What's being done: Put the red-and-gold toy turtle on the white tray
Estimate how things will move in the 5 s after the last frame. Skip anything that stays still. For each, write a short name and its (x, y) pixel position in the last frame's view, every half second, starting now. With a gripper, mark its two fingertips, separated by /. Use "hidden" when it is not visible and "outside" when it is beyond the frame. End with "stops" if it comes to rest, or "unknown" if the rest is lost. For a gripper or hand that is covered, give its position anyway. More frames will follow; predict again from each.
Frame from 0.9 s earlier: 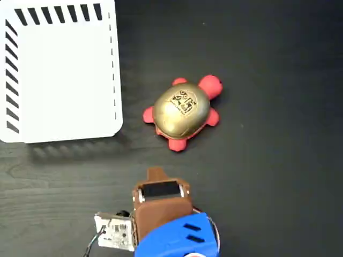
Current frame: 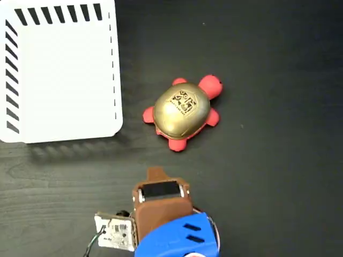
red-and-gold toy turtle: (183, 111) (183, 111) (183, 111) hidden (183, 111) (183, 110) (183, 109) (182, 108) (185, 103) (166, 74) (104, 52)
brown robot gripper: (155, 168)/(157, 173) (157, 157)/(159, 163) (184, 105)/(182, 120) (179, 77)/(181, 118) (173, 76)/(188, 121) (171, 83)/(192, 123) (171, 86)/(192, 124) (171, 89)/(192, 125) (173, 83)/(194, 120) (155, 54)/(175, 93) (90, 33)/(111, 71)

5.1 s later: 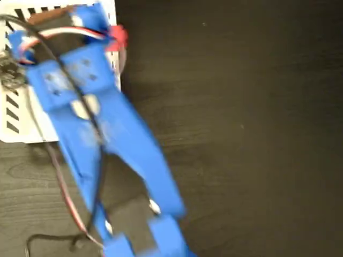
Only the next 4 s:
red-and-gold toy turtle: (82, 48) (72, 56) (69, 53) (60, 53) stops
brown robot gripper: (67, 28)/(88, 67) (59, 36)/(79, 75) (55, 33)/(75, 74) (47, 27)/(68, 79) (80, 45)/(95, 84) (123, 68)/(130, 88) (156, 131)/(158, 137) (162, 162)/(164, 168) (165, 167)/(166, 172)

